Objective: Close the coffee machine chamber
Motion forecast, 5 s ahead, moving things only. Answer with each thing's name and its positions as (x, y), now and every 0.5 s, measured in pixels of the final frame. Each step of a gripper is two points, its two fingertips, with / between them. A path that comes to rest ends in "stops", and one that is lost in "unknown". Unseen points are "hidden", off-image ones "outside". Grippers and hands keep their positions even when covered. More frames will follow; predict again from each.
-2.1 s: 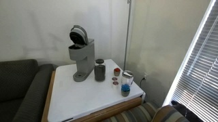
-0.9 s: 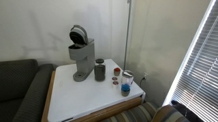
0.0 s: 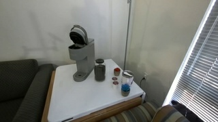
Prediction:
gripper: outside outside outside outside outside outside (64, 3)/(46, 2) (67, 7)/(51, 5) (71, 11)/(58, 9) (74, 11)/(62, 9) (80, 13)/(69, 13)

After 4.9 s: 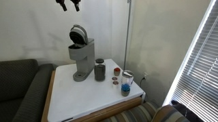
gray coffee machine lid: (78, 35) (78, 35) (78, 35) (78, 35) (78, 35) (78, 37) (77, 39) (77, 40) (77, 42) (77, 44) (77, 44)
gripper: (78, 11)/(67, 11) (84, 19)/(73, 18) (87, 17)/(78, 17) (84, 22)/(81, 22) (79, 25)/(79, 25) (76, 28)/(76, 28) (71, 30)/(71, 30) (69, 32)/(69, 32) (68, 36)/(68, 36) (67, 40)/(67, 40) (68, 39)/(68, 39)

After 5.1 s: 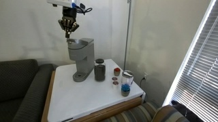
gripper: (68, 38)/(68, 38) (71, 29)/(71, 29) (77, 29)/(77, 29) (75, 32)/(75, 32) (72, 36)/(72, 36) (71, 39)/(71, 39) (71, 39)/(71, 39) (71, 39)/(71, 39) (71, 41)/(71, 41) (68, 45)/(68, 45) (68, 45)/(68, 45)

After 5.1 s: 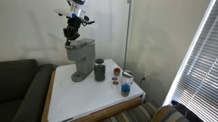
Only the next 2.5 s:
gripper: (68, 45)/(68, 45) (68, 45)/(68, 45) (68, 43)/(68, 43) (68, 39)/(68, 39) (68, 38)/(64, 37) (69, 36)/(61, 34)

